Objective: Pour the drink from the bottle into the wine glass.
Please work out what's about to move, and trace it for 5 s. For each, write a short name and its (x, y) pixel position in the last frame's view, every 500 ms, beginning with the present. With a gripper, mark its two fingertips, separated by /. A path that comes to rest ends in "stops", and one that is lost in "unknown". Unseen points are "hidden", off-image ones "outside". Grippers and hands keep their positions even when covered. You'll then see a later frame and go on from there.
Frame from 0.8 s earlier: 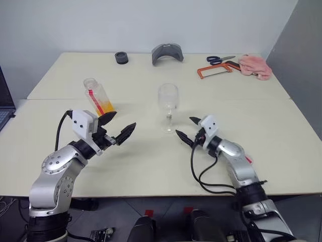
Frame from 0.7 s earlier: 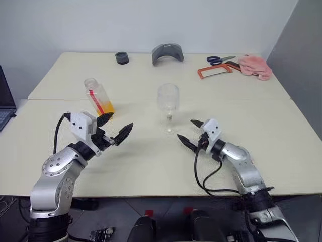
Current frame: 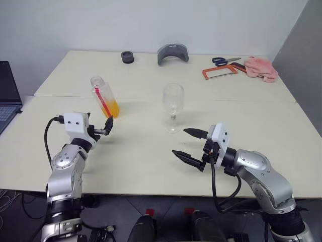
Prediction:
clear drink bottle with red stripe: (105, 98) (105, 98) (105, 98) (108, 97) (119, 91) (147, 73) (148, 71) (148, 70) (148, 66) (148, 65) (149, 64)
left gripper: (90, 113)/(112, 115) (93, 104)/(115, 106) (95, 97)/(116, 99) (97, 93)/(113, 95) (110, 86)/(125, 90) (143, 66)/(152, 81) (146, 64)/(152, 80) (150, 62)/(151, 79) (152, 59)/(150, 76) (152, 58)/(151, 75) (153, 57)/(151, 74)
right gripper: (183, 130)/(172, 150) (179, 129)/(168, 151) (176, 129)/(166, 151) (177, 126)/(165, 148) (186, 111)/(172, 132) (199, 98)/(183, 116) (199, 100)/(183, 118) (198, 101)/(183, 119) stops

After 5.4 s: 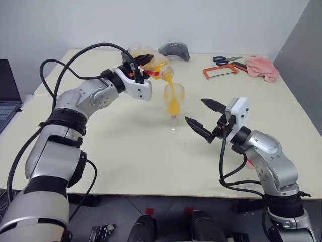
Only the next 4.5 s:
clear drink bottle with red stripe: (149, 63) (150, 60) (148, 61) (148, 57) (149, 58) (151, 58) (151, 57) (135, 64) (110, 96) (105, 104)
left gripper: (154, 55)/(151, 73) (155, 54)/(152, 71) (154, 55)/(151, 72) (154, 51)/(151, 69) (154, 52)/(151, 69) (155, 51)/(152, 68) (152, 49)/(153, 65) (129, 58)/(142, 67) (98, 93)/(115, 93) (93, 103)/(110, 102)
right gripper: (201, 99)/(185, 117) (201, 101)/(186, 119) (200, 103)/(184, 121) (199, 105)/(183, 122) (198, 106)/(183, 123) (198, 106)/(183, 124) (198, 106)/(183, 125) (190, 109)/(176, 130) (172, 115)/(161, 139) (169, 111)/(156, 134)

